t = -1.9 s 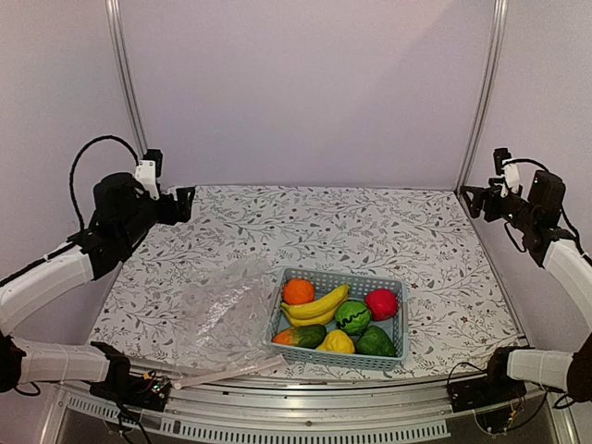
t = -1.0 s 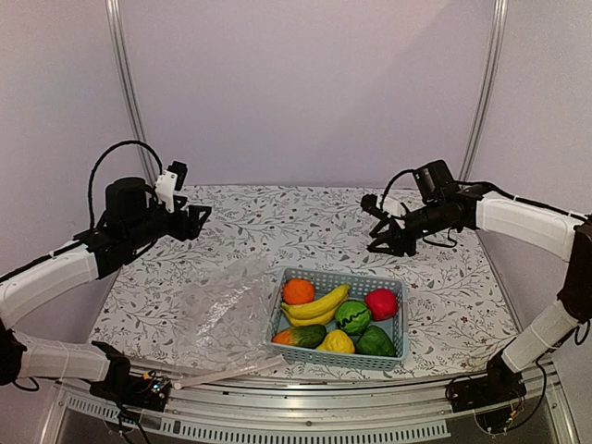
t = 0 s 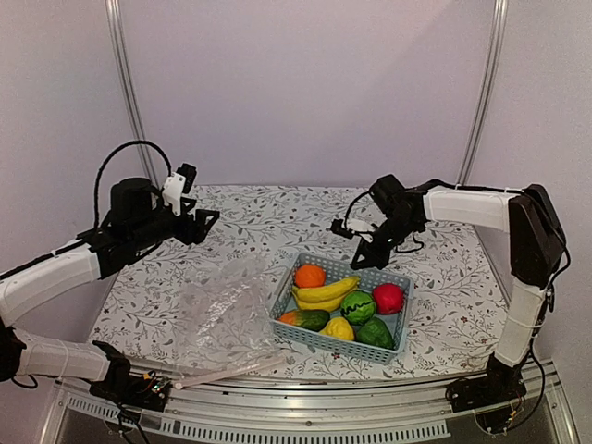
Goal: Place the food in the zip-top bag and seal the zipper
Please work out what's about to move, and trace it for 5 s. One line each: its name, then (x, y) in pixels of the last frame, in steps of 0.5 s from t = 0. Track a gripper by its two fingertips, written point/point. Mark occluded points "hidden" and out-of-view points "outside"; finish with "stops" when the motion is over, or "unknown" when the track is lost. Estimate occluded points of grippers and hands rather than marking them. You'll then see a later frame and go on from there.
clear zip-top bag: (227, 320) (228, 321) (228, 321) (228, 321) (228, 321) (228, 321) (229, 314) (244, 283) (288, 217) (313, 177) (313, 188)
blue perforated basket: (343, 308) (388, 275) (402, 275) stops
small striped watermelon: (357, 307) (399, 280) (410, 281) stops
yellow banana bunch: (325, 294) (382, 260) (401, 259) stops
round orange: (310, 277) (375, 241) (400, 241) stops
orange-green mango: (304, 320) (353, 271) (370, 261) stops
yellow lemon: (338, 330) (371, 290) (380, 282) stops
green bell pepper: (375, 335) (397, 306) stops
red apple: (388, 299) (429, 285) (436, 293) stops
robot's left gripper: (196, 204)/(219, 215) (201, 208)/(223, 219) (208, 216)/(229, 229) (257, 236)/(283, 272) (259, 325)/(279, 361) (224, 356)/(238, 384) (211, 359)/(220, 374) (229, 329)/(229, 330) (254, 241)/(255, 241) (291, 200)/(291, 200) (307, 196)/(308, 196)
robot's right gripper: (356, 266)/(357, 264) (423, 240)/(424, 240) (429, 254)/(439, 253) (441, 240)/(451, 235) (436, 236)/(446, 230) (438, 233)/(447, 226) (437, 233)/(447, 226) (437, 233)/(447, 227) (387, 206)/(394, 195) (331, 204)/(339, 188) (321, 182)/(327, 179)

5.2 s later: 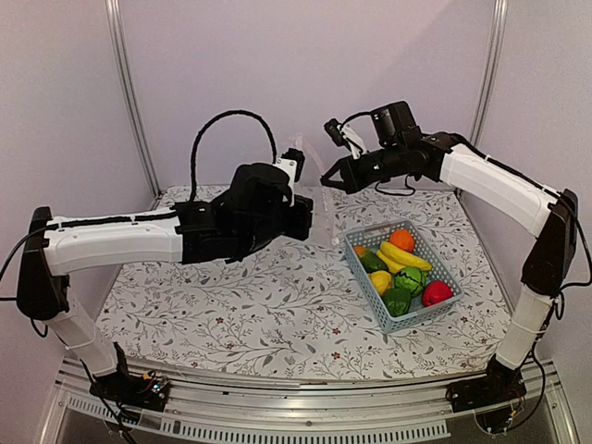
clear zip-top bag: (313, 192) (299, 202) (297, 203) (302, 202) (289, 207) (271, 204) (280, 228) (284, 233) (285, 230) stops
robot's left gripper: (305, 203)/(306, 203) (279, 201)/(308, 201) (275, 202)/(287, 200) (267, 204)/(267, 204) (266, 202)/(266, 202) (223, 163)/(223, 163) (289, 224)/(289, 224) (284, 226)/(285, 226) (287, 227)/(288, 227) (283, 219)/(283, 219) (284, 216)/(284, 216)
robot's right gripper: (322, 182)/(322, 182) (300, 199)/(300, 199) (300, 199)/(301, 199) (341, 186)/(342, 186) (321, 191)/(331, 185) (385, 185)/(396, 173) (403, 250)/(411, 238) (406, 279)/(415, 262) (407, 279)/(418, 263) (406, 281)/(418, 264) (411, 286)/(423, 270)

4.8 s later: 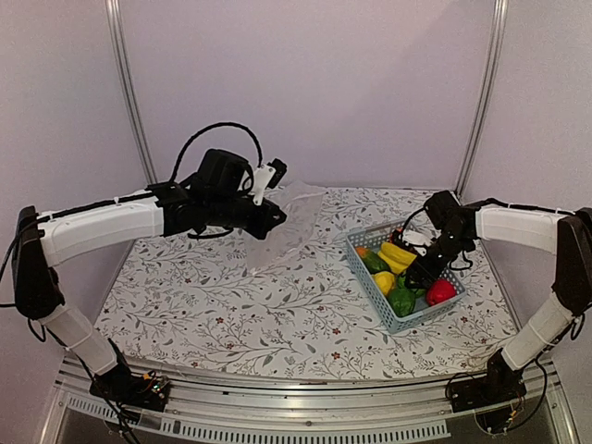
clear zip-top bag: (283, 227) (283, 226) (293, 214) (319, 210) (327, 215) (300, 232) (291, 231) (279, 222) (279, 224) stops
small striped watermelon: (412, 282) (410, 252) (388, 204) (355, 172) (335, 166) (326, 196) (285, 263) (268, 271) (270, 270) stops
robot's left gripper: (284, 219)/(284, 219) (284, 217)/(284, 217) (291, 204)/(291, 204) (316, 185)/(316, 185) (314, 188)/(314, 188) (310, 193)/(310, 193) (296, 194)/(296, 194) (272, 197)/(273, 197) (272, 195)/(272, 195) (273, 209)/(273, 209) (274, 207)/(274, 207)
robot's right gripper: (408, 285)/(421, 268) (411, 267)/(423, 251) (393, 207)/(397, 186) (366, 170)/(362, 151) (340, 169)/(344, 156) (323, 193)/(332, 178) (333, 187)/(344, 159) (388, 205)/(403, 182) (405, 252)/(415, 234) (409, 259)/(417, 245) (408, 261)/(414, 250)

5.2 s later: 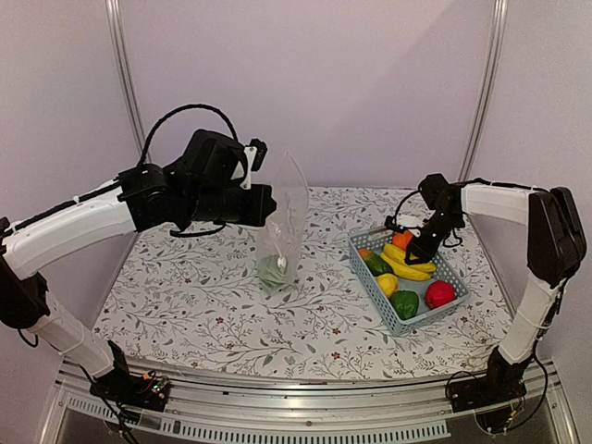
clear zip-top bag: (283, 226) (283, 226) (287, 227) (290, 228) (291, 227) (290, 227) (300, 231) (311, 238) (301, 236) (293, 227) (281, 218)
small striped watermelon: (274, 271) (274, 271) (275, 271) (275, 270) (275, 270) (275, 271) (291, 276) (314, 286) (297, 284) (288, 278) (271, 270)
yellow banana bunch: (407, 263) (406, 264) (404, 231) (385, 191) (359, 173) (316, 152) (301, 149) (296, 182) (295, 255) (290, 267) (276, 258)
robot's left gripper: (274, 207)/(274, 207) (274, 207)/(274, 207) (277, 210)/(277, 210) (285, 211)/(285, 211) (289, 205)/(289, 205) (296, 197)/(296, 197) (306, 204)/(306, 204) (301, 200)/(302, 200) (286, 201)/(287, 201) (282, 202)/(282, 202) (249, 170)/(250, 170)
robot's right gripper: (408, 262)/(413, 253) (409, 261)/(412, 256) (410, 238)/(414, 233) (402, 186)/(403, 181) (381, 179)/(377, 172) (339, 156)/(335, 151) (319, 154)/(314, 150) (319, 175)/(314, 169) (331, 189)/(320, 176) (344, 192)/(335, 178) (376, 178)/(373, 166)

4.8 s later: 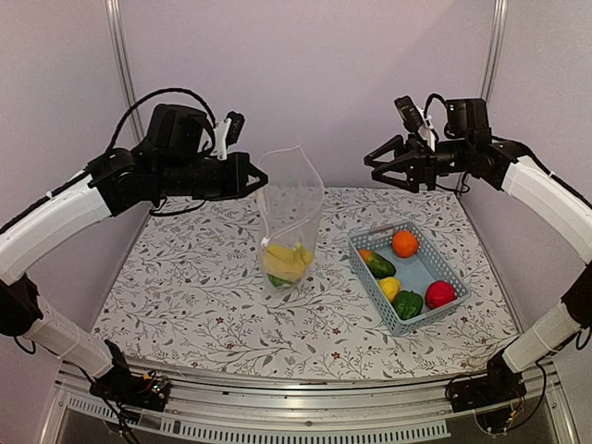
clear zip-top bag: (289, 216) (266, 220) (264, 228) (265, 230) (266, 230) stops
small striped watermelon: (282, 272) (248, 265) (249, 271) (252, 272) (253, 272) (253, 272) (252, 272) (252, 272) (253, 272) (251, 274) (250, 277)
yellow banana bunch: (286, 259) (256, 255) (258, 259) (261, 260) (262, 260) (262, 258) (262, 257) (263, 256) (268, 254) stops
round orange: (404, 243) (404, 243) (404, 243) (404, 243) (404, 243) (403, 243) (402, 243) (398, 215) (364, 175) (327, 176) (292, 190)
robot's left gripper: (264, 180)/(265, 180) (250, 183)/(250, 183) (253, 192)/(253, 192) (254, 192)/(255, 192) (255, 191)/(256, 191) (258, 193)/(258, 193) (259, 194)/(259, 194) stops
robot's right gripper: (372, 176)/(365, 163) (379, 191)/(384, 181) (390, 221)/(400, 211) (398, 241)/(409, 229) (398, 251)/(413, 235) (401, 251)/(417, 234) (401, 250)/(414, 237) (401, 233)/(414, 220) (373, 183)/(382, 166) (325, 172)/(329, 154) (296, 200)/(302, 184)

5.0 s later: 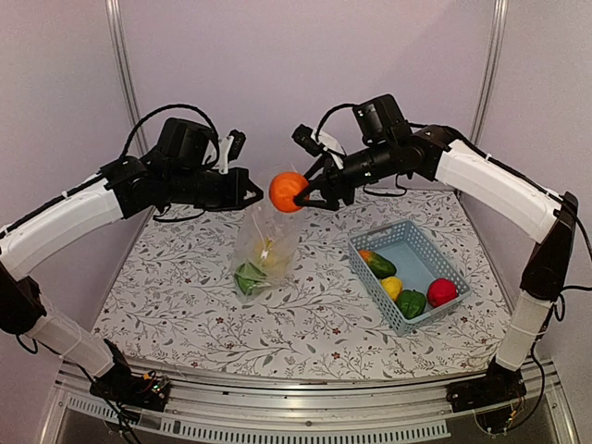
round orange: (290, 191) (261, 271) (264, 271) stops
orange-green mango: (376, 264) (376, 264) (376, 264) (376, 264) (376, 264) (376, 264) (375, 263) (391, 241) (384, 193) (321, 187) (287, 187)
robot's right gripper: (295, 202)/(302, 184) (292, 202)/(301, 179) (336, 201)/(348, 176) (394, 232)/(407, 214) (392, 262)/(401, 250) (379, 265)/(388, 253) (377, 270)/(382, 262) (395, 257)/(401, 248) (392, 204)/(397, 194) (336, 201)/(336, 186) (300, 202)/(299, 189)

